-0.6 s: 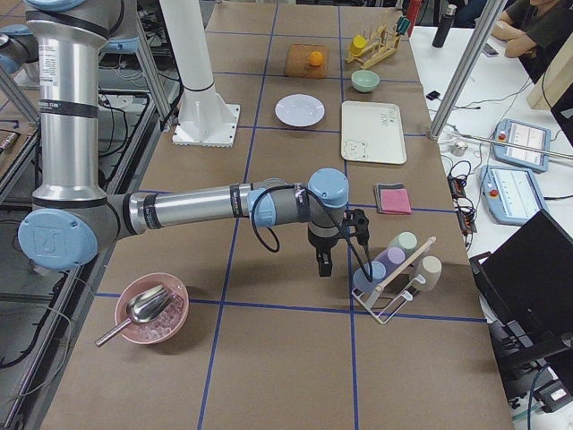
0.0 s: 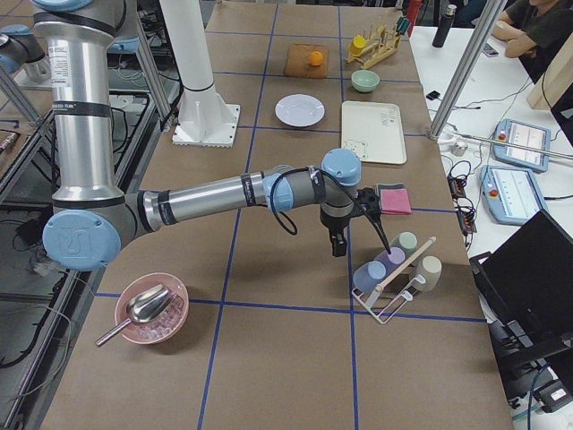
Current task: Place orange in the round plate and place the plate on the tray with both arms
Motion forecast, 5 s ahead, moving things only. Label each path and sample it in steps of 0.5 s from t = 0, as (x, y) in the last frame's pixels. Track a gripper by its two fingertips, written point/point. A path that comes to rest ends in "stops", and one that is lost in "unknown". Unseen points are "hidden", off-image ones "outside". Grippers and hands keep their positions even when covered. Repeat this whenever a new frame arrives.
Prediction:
orange: (316, 59) (316, 59) (316, 59) (316, 59) (316, 59) (316, 59) (316, 59) (316, 59) (319, 64) (320, 75) (314, 87)
left gripper: (338, 256)/(340, 253) (332, 217)/(335, 214) (325, 184)/(329, 181) (314, 166)/(319, 164) (304, 148)/(310, 147) (297, 142)/(304, 141) (295, 138)/(302, 137) (294, 135)/(301, 133) (293, 129)/(298, 126) (292, 124)/(295, 120) (293, 123)/(295, 119)
right gripper: outside outside (324, 33)/(324, 28) (323, 43)/(323, 38) (322, 54)/(322, 47) (322, 59)/(322, 52) (319, 61)/(319, 54) (317, 63)/(317, 56) (320, 69)/(320, 61) (321, 78)/(321, 71) (315, 89)/(315, 82)

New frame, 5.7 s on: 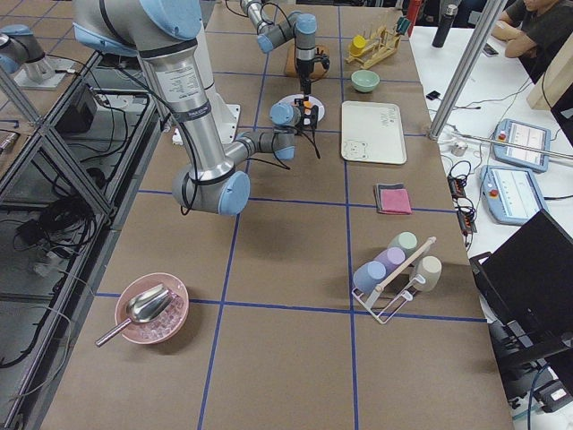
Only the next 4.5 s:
orange: (306, 104) (306, 102) (305, 100) (320, 96) (341, 90) (360, 88) (367, 103) (374, 118) (364, 125) hidden
white round plate: (300, 110) (300, 107) (301, 103) (316, 99) (337, 95) (355, 94) (362, 109) (368, 124) (367, 129) (367, 129)
left gripper: (294, 121)/(295, 117) (294, 116)/(295, 113) (294, 112)/(295, 109) (308, 107)/(309, 104) (327, 102)/(328, 99) (344, 99)/(345, 96) (349, 112)/(350, 108) (354, 124)/(356, 120) (353, 140)/(356, 136) (369, 174)/(371, 171)
right gripper: (306, 105)/(306, 98) (315, 84)/(315, 76) (323, 63)/(323, 55) (328, 49)/(328, 43) (331, 39)/(331, 33) (334, 30)/(334, 25) (334, 30)/(334, 25) (335, 30)/(335, 24) (332, 27)/(332, 22) outside

